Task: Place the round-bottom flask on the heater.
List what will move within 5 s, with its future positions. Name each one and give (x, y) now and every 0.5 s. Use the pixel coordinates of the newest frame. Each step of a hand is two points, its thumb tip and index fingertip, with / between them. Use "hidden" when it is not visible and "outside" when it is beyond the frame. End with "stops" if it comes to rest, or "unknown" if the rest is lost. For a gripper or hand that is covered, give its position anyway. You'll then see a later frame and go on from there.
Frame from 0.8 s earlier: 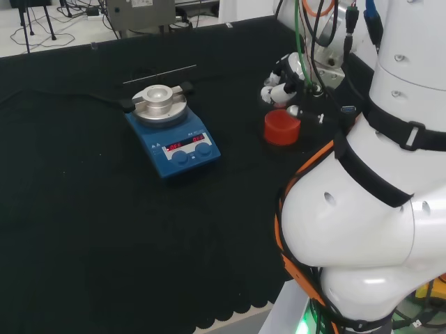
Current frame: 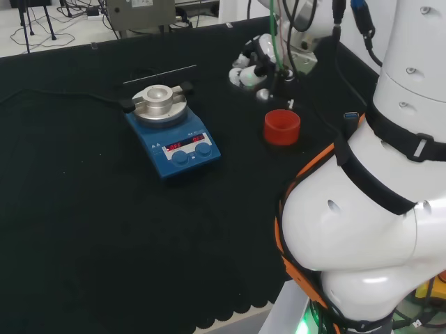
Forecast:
round-bottom glass flask: (245, 81) (216, 75) (190, 72) (176, 75) (167, 77) (162, 79) (158, 82) (153, 85) stops
five-fingered robot hand: (235, 77)/(238, 64) (206, 71)/(209, 58) (180, 68)/(183, 56) (167, 70)/(169, 58) (156, 72)/(159, 60) (151, 75)/(154, 63) (146, 78)/(149, 66) (141, 81)/(144, 69) (144, 83)/(147, 70) (147, 84)/(150, 72) (151, 83)/(157, 65)

